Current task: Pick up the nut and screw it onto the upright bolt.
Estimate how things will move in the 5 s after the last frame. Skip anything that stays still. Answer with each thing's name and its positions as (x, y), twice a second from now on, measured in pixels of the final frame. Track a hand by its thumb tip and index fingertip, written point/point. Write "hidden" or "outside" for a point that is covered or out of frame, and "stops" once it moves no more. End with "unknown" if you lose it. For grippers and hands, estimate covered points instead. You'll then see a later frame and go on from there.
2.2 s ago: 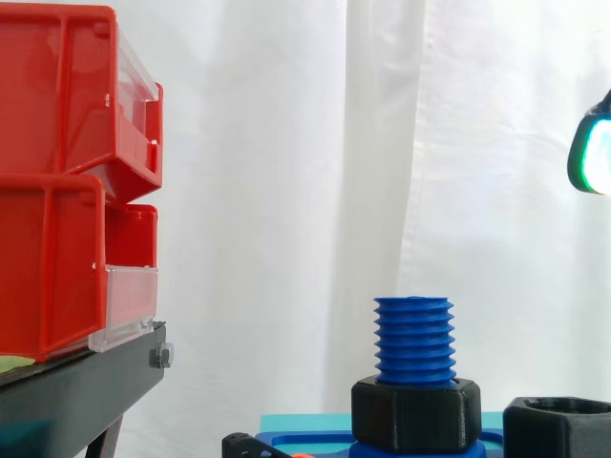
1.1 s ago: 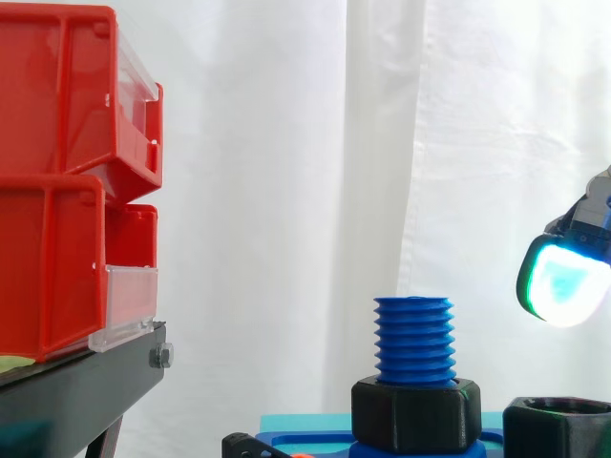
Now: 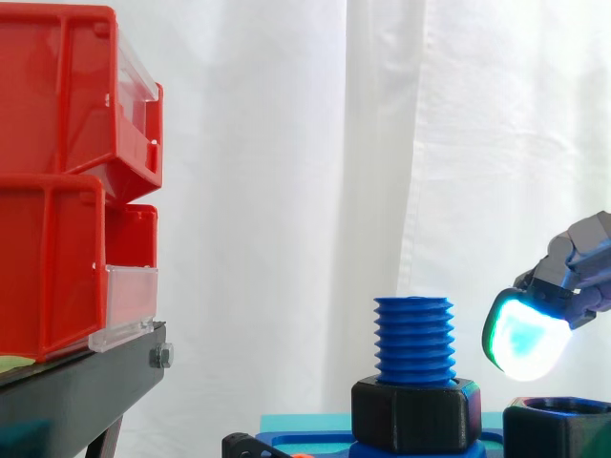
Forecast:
black hex nut: (568, 432) (568, 432) (567, 432) (564, 432) (562, 431) (575, 391) (601, 293) (573, 179) (469, 178) (411, 235) (406, 271)
robot hand with glowing fingertips: (609, 348)/(521, 371) (609, 367)/(515, 382) (609, 388)/(515, 396) (609, 411)/(523, 408) (609, 427)/(538, 414) (609, 384)/(552, 380) (609, 277)/(577, 294) (602, 144)/(547, 197) (516, 140)/(453, 195) (458, 204)/(402, 242) (455, 243)/(394, 273)

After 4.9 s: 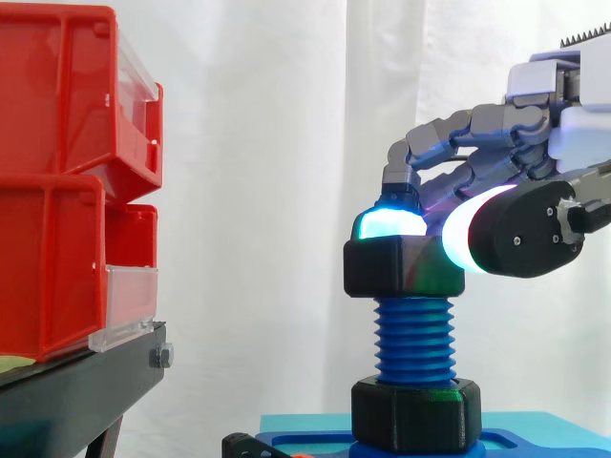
black hex nut: (404, 266) (416, 290) (418, 292) (417, 292) (414, 291) (413, 298) (411, 302) (411, 302) (411, 302) (412, 302) (416, 305)
robot hand with glowing fingertips: (452, 239)/(393, 269) (468, 263)/(399, 288) (473, 269)/(400, 292) (472, 269)/(398, 294) (471, 274)/(400, 302) (468, 273)/(398, 298) (462, 251)/(386, 290) (450, 182)/(358, 273) (438, 68)/(323, 248) (449, 39)/(302, 265) (443, 72)/(310, 282)

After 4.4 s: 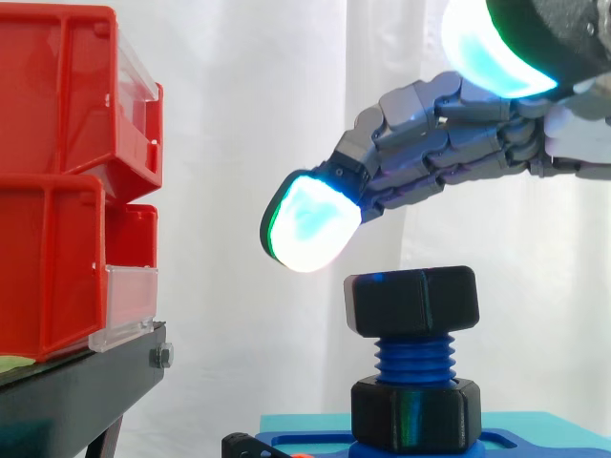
black hex nut: (411, 302) (415, 305) (419, 308) (418, 312) (415, 318) (415, 319) (415, 319) (415, 319) (415, 319) (416, 317) (422, 316)
robot hand with glowing fingertips: (451, 32)/(300, 261) (444, 65)/(309, 279) (438, 98)/(317, 296) (430, 122)/(341, 307) (425, 162)/(387, 309) (406, 114)/(396, 272) (413, 95)/(350, 268) (421, 76)/(305, 263) (428, 84)/(306, 281) (436, 116)/(317, 301) (432, 147)/(338, 308)

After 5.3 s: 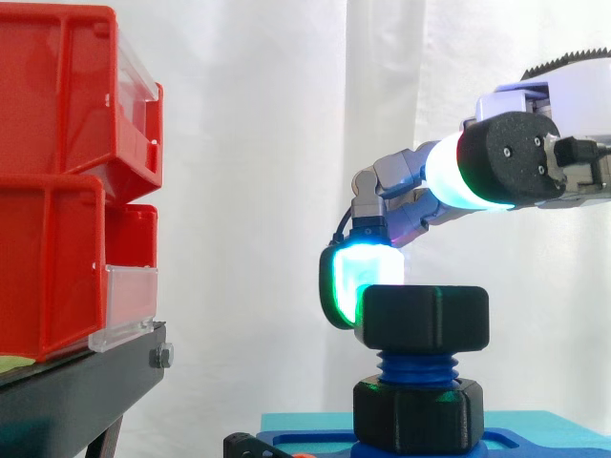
robot hand with glowing fingertips: (432, 172)/(369, 319) (434, 199)/(434, 318) (410, 93)/(347, 240) (384, 119)/(286, 264) (388, 168)/(274, 313) (399, 194)/(302, 341) (396, 203)/(326, 342) (402, 222)/(346, 339) (399, 205)/(389, 327) (390, 156)/(337, 286) (380, 108)/(285, 245)

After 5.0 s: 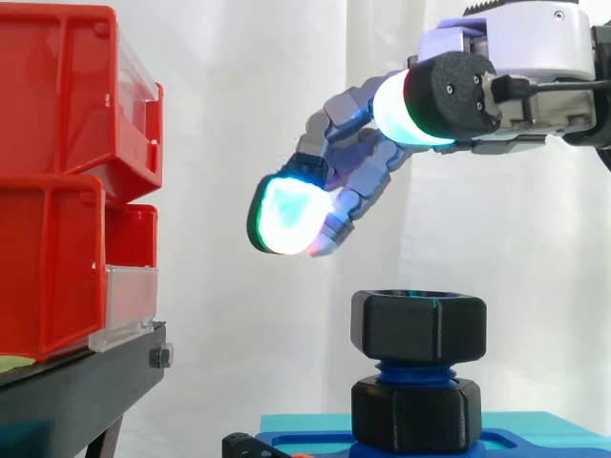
robot hand with glowing fingertips: (380, 108)/(285, 245) (399, 128)/(286, 272) (419, 147)/(288, 298) (435, 165)/(294, 320) (438, 173)/(320, 322) (441, 185)/(353, 323) (446, 194)/(406, 321) (440, 156)/(400, 290) (421, 112)/(326, 255) (420, 116)/(288, 260) (432, 140)/(287, 285)

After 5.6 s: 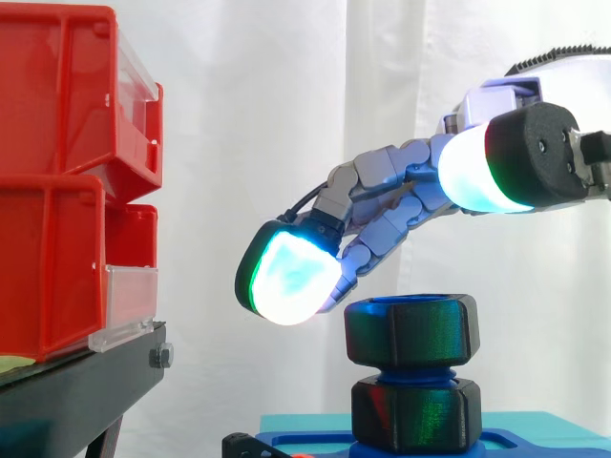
robot hand with glowing fingertips: (446, 169)/(284, 315) (448, 181)/(305, 322) (453, 202)/(335, 330) (454, 217)/(369, 339) (458, 212)/(430, 330) (445, 152)/(381, 287) (438, 131)/(335, 280) (441, 120)/(323, 284) (447, 127)/(305, 287) (454, 153)/(313, 308) (458, 169)/(318, 320)

